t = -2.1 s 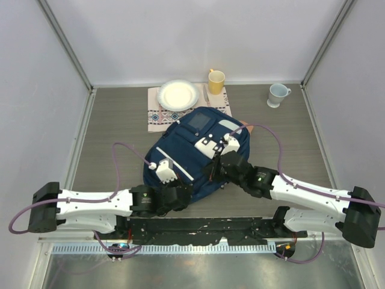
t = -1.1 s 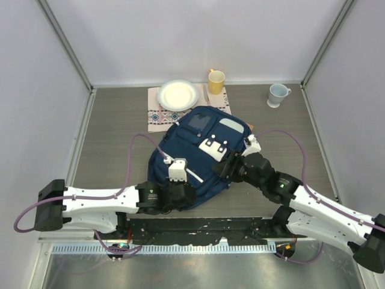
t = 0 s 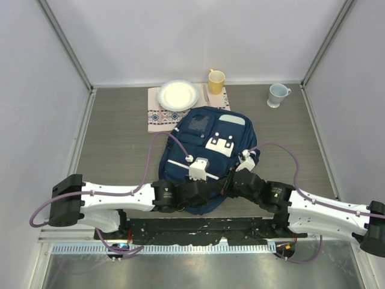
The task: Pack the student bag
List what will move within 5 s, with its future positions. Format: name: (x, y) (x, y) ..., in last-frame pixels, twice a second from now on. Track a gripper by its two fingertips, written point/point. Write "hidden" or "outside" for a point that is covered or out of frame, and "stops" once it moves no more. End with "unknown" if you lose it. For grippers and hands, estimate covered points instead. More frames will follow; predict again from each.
robot's left gripper: (209, 194)/(209, 194) (186, 184)/(186, 184) (162, 170)/(162, 170) (170, 181)/(182, 182) (178, 183)/(188, 186) (183, 186)/(183, 186) (171, 179)/(171, 179) (154, 174)/(169, 173) (161, 165)/(182, 170) (183, 169)/(201, 184) (189, 171)/(204, 186)
robot's right gripper: (213, 184)/(213, 185) (221, 182)/(222, 183) (226, 183)/(227, 184) (225, 183)/(225, 184) (224, 183)/(225, 183) (224, 182)/(225, 182) (223, 180)/(224, 180) (221, 180)/(222, 180) (218, 178)/(219, 178) stops

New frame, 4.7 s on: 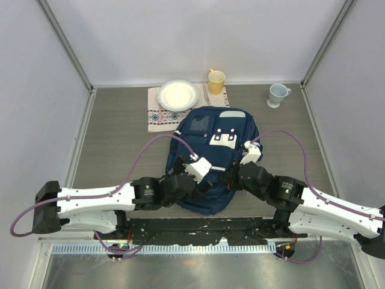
navy blue backpack: (212, 159) (212, 159) (212, 159) (212, 159) (213, 160) (213, 161) (204, 169) (188, 169) (183, 168) stops
robot's left gripper: (187, 170)/(204, 186) (190, 171)/(202, 183) (186, 167)/(201, 180) (191, 171)/(207, 187) (198, 174)/(201, 177) (198, 172)/(198, 172) (191, 177)/(191, 177) (178, 176)/(178, 176) stops
robot's right gripper: (220, 176)/(221, 176) (220, 176)/(221, 176) (221, 175)/(222, 176) (222, 175)/(223, 176) (222, 174)/(224, 175) (240, 161)/(252, 166) (239, 156)/(252, 163) (211, 146)/(225, 149) (248, 127)/(260, 136) (249, 123)/(259, 132) (244, 124)/(251, 129)

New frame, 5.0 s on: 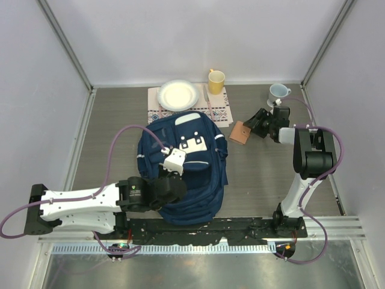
navy blue backpack: (183, 168) (183, 168) (183, 168) (184, 166) (188, 162) (193, 158) stops
brown leather wallet: (240, 132) (236, 132) (242, 139) (246, 141) (244, 147) (238, 158) (228, 166) (213, 168) (211, 168) stops
robot's left gripper: (180, 174)/(180, 174) (180, 174)/(180, 174) (180, 174)/(180, 174) (182, 173)/(182, 173) (194, 166)/(194, 166) (207, 160)/(207, 160) (209, 160)/(209, 160) (209, 160)/(209, 160) (208, 162)/(208, 162) stops
robot's right gripper: (244, 124)/(250, 130) (245, 129)/(245, 129) (250, 131)/(250, 131) (259, 128)/(259, 128) (253, 137)/(253, 137) (249, 149)/(249, 149) (234, 157)/(234, 157) (221, 150)/(221, 150) (219, 157)/(219, 157) (221, 156)/(225, 159) (213, 171)/(216, 173)

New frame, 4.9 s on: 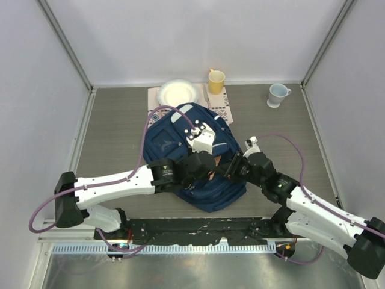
robot's left gripper: (208, 163)/(208, 163) (208, 163)/(208, 163) (208, 164)/(208, 164) (207, 165)/(209, 166) (188, 163)/(207, 167) (168, 176)/(189, 174) (175, 183)/(192, 179) (185, 179)/(191, 177) (189, 176)/(189, 176) stops
robot's right gripper: (214, 169)/(217, 171) (207, 167)/(207, 167) (208, 163)/(213, 167) (224, 171)/(231, 174) (233, 170)/(243, 172) (223, 180)/(235, 180) (198, 198)/(210, 196) (194, 196)/(205, 195) (195, 197)/(204, 197) (195, 190)/(201, 190) (193, 191)/(199, 192)

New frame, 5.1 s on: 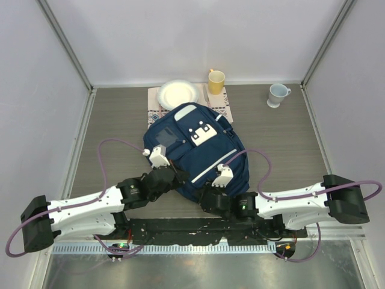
navy blue backpack: (196, 155) (196, 155) (196, 155) (196, 156) (194, 157) (193, 157) (193, 157) (192, 157) (191, 157) (187, 161) (186, 163)
robot's left gripper: (188, 174)/(188, 174) (188, 173)/(188, 173) (188, 173)/(188, 173) (187, 172)/(187, 172) (183, 173)/(183, 173) (183, 175)/(183, 175) (184, 175)/(184, 175) (183, 175)/(183, 175) (181, 175)/(181, 175) (169, 179)/(169, 179) (156, 179)/(172, 173)
robot's right gripper: (196, 191)/(198, 191) (192, 190)/(198, 191) (197, 190)/(198, 190) (198, 190)/(198, 190) (200, 192)/(200, 192) (198, 193)/(201, 193) (198, 193)/(201, 193) (198, 193)/(199, 193) (201, 191)/(201, 191) (216, 188)/(216, 188) (211, 190)/(211, 190)

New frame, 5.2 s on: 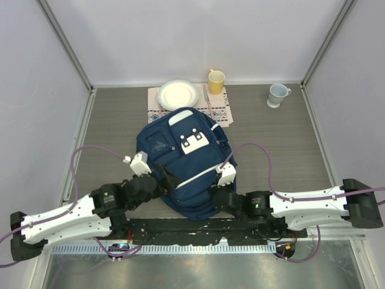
navy blue backpack: (186, 163) (185, 163) (181, 165) (175, 168) (173, 170) (180, 167) (187, 164) (189, 164) (189, 164) (186, 162) (182, 160)
robot's left gripper: (164, 186)/(179, 179) (176, 190)/(184, 184) (163, 187)/(163, 187) (154, 189)/(154, 188) (152, 189)/(152, 189) (161, 189)/(162, 189) (156, 175)/(170, 171) (157, 183)/(167, 171) (161, 188)/(172, 178) (165, 180)/(165, 180) (157, 182)/(157, 182)
robot's right gripper: (210, 190)/(211, 190) (211, 188)/(211, 188) (216, 186)/(216, 186) (213, 180)/(214, 180) (211, 176)/(211, 176) (215, 192)/(216, 191) (207, 194)/(208, 194) (209, 192)/(209, 192) (208, 190)/(209, 190) (214, 186)/(215, 186) (218, 172)/(218, 172)

